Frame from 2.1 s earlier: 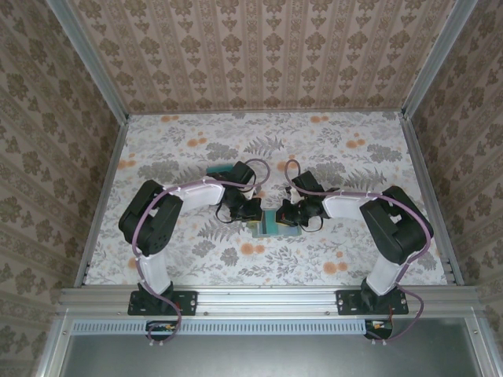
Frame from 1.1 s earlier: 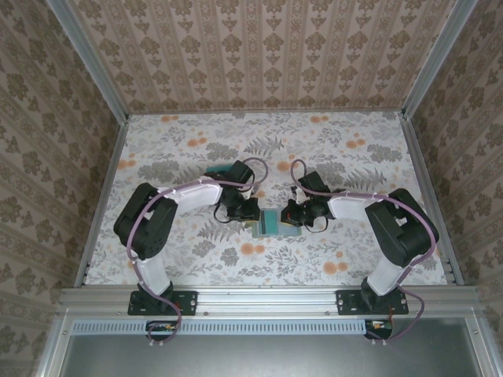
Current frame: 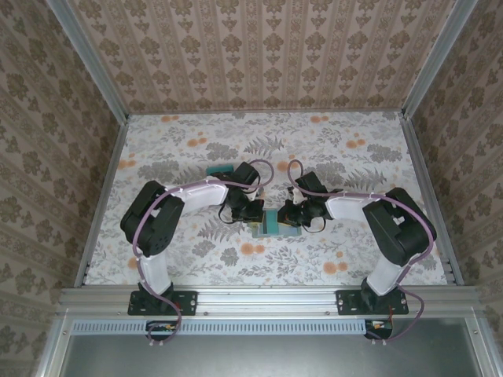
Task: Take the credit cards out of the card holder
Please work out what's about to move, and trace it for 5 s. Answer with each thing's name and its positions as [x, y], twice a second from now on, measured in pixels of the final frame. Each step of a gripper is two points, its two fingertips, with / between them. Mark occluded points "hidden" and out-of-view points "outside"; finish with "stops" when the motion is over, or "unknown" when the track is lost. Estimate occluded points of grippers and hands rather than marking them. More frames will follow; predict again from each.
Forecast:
teal credit card: [270, 222] [270, 222] [272, 222] [273, 221] [271, 221] [279, 221] [285, 213] [292, 205] [285, 196] [275, 187] [266, 179]
robot's left gripper: [259, 222]/[259, 222] [259, 222]/[260, 222] [259, 222]/[259, 222] [260, 222]/[260, 222] [260, 222]/[260, 222] [259, 222]/[259, 222] [259, 222]/[259, 222] [252, 196]/[263, 195] [244, 186]/[254, 184] [246, 184]/[253, 180] [251, 179]/[255, 176]
robot's right gripper: [277, 221]/[279, 222] [275, 221]/[277, 222] [278, 221]/[278, 221] [279, 220]/[282, 221] [277, 221]/[278, 221] [285, 220]/[286, 220] [296, 216]/[297, 216] [299, 204]/[299, 204] [291, 192]/[291, 192] [276, 190]/[276, 190] [273, 178]/[273, 178]

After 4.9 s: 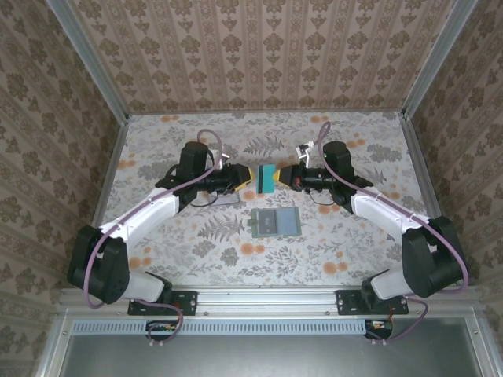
teal credit card: [266, 179] [265, 178] [264, 177] [261, 180] [250, 183] [237, 176] [224, 170] hidden hidden hidden hidden
robot's left gripper: [250, 180]/[254, 177] [253, 180]/[257, 176] [256, 175]/[258, 173] [258, 175]/[258, 175] [237, 180]/[237, 180] [225, 161]/[225, 161] [225, 163]/[225, 163] [219, 169]/[219, 169] [221, 172]/[221, 172] [219, 169]/[219, 173] [218, 153]/[221, 162]
robot's right gripper: [273, 177]/[273, 177] [272, 177]/[272, 177] [272, 176]/[273, 176] [270, 176]/[275, 181] [281, 178]/[296, 185] [295, 181]/[313, 184] [301, 180]/[320, 184] stops

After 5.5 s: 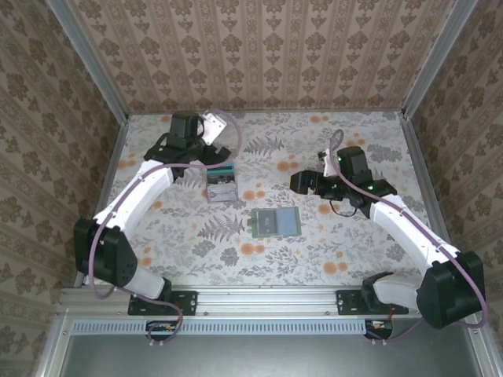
robot's left gripper: [201, 132]/[225, 150] [188, 154]/[215, 159] [220, 194]/[238, 193] [250, 218]/[262, 218] [260, 222]/[271, 223] [256, 226]/[266, 227] [259, 226]/[269, 227] [261, 225]/[278, 226] [263, 222]/[286, 224] [257, 219]/[279, 221] [257, 216]/[268, 216]
robot's right gripper: [290, 183]/[310, 187] [283, 197]/[306, 198] [296, 219]/[297, 219] [298, 226]/[300, 226] [298, 226]/[300, 226] [298, 226]/[300, 226] [298, 226]/[300, 226] [298, 226]/[300, 226] [298, 226]/[300, 226] [299, 222]/[306, 223] [291, 208]/[299, 209]

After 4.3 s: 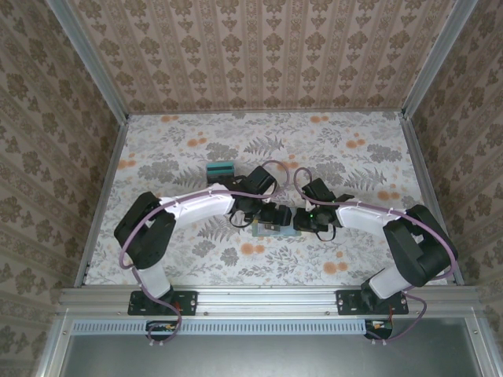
black credit card: [267, 221] [267, 221] [267, 221] [267, 221] [268, 221] [268, 221] [270, 220] [272, 220] [274, 219] [280, 213] [288, 206]
robot's left gripper: [263, 220]/[286, 222] [252, 216]/[271, 217] [256, 219]/[263, 219] [256, 224]/[260, 224] [258, 226]/[261, 226] stops
robot's right gripper: [297, 226]/[301, 226] [295, 209]/[303, 210] [281, 209]/[287, 210] [275, 217]/[279, 218] [274, 219]/[278, 220] [275, 222]/[278, 223] [275, 222]/[275, 222] [282, 219]/[282, 219] [278, 218]/[283, 220] [282, 218]/[282, 219] [296, 212]/[297, 212]

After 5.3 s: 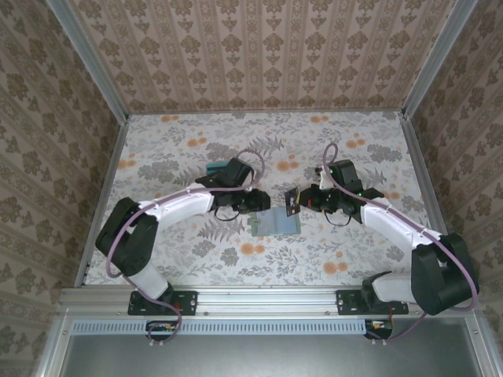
black credit card: [292, 202] [288, 193] [283, 184] [275, 178] [249, 181] hidden hidden hidden [221, 178] stops
robot's left gripper: [260, 208]/[268, 207] [269, 181]/[274, 178] [273, 179]/[276, 176] [271, 180]/[271, 180] [245, 181]/[245, 181] [229, 181]/[229, 181] [221, 179]/[221, 179] [217, 180]/[217, 180] [218, 170]/[220, 180] [217, 166]/[221, 180] [217, 168]/[221, 183]
robot's right gripper: [298, 200]/[298, 200] [290, 181]/[290, 181] [287, 174]/[287, 175] [284, 173]/[292, 181] [287, 176]/[301, 185] [291, 176]/[307, 184] [294, 176]/[311, 184] [295, 176]/[311, 183] [295, 176]/[311, 184] [295, 180]/[311, 188] [296, 181]/[312, 190]

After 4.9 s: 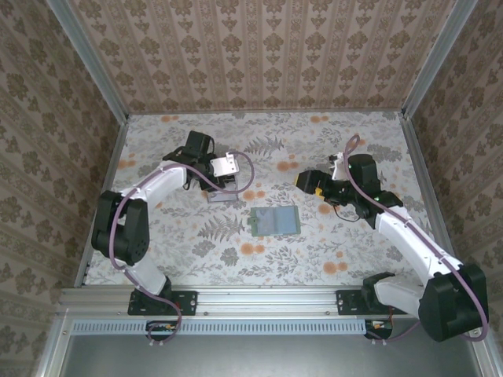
robot's left gripper: [218, 168]/[222, 183] [214, 163]/[219, 177] [208, 150]/[217, 167] [174, 126]/[205, 138] [168, 158]/[193, 154] [215, 205]/[229, 201] [244, 221]/[256, 220] [259, 221]/[270, 221] [256, 223]/[267, 224] stops
robot's right gripper: [295, 181]/[312, 190] [297, 182]/[313, 190] [297, 184]/[313, 192] [290, 190]/[309, 196] [280, 202]/[303, 205] [297, 219]/[298, 219] [300, 223]/[300, 223] stops

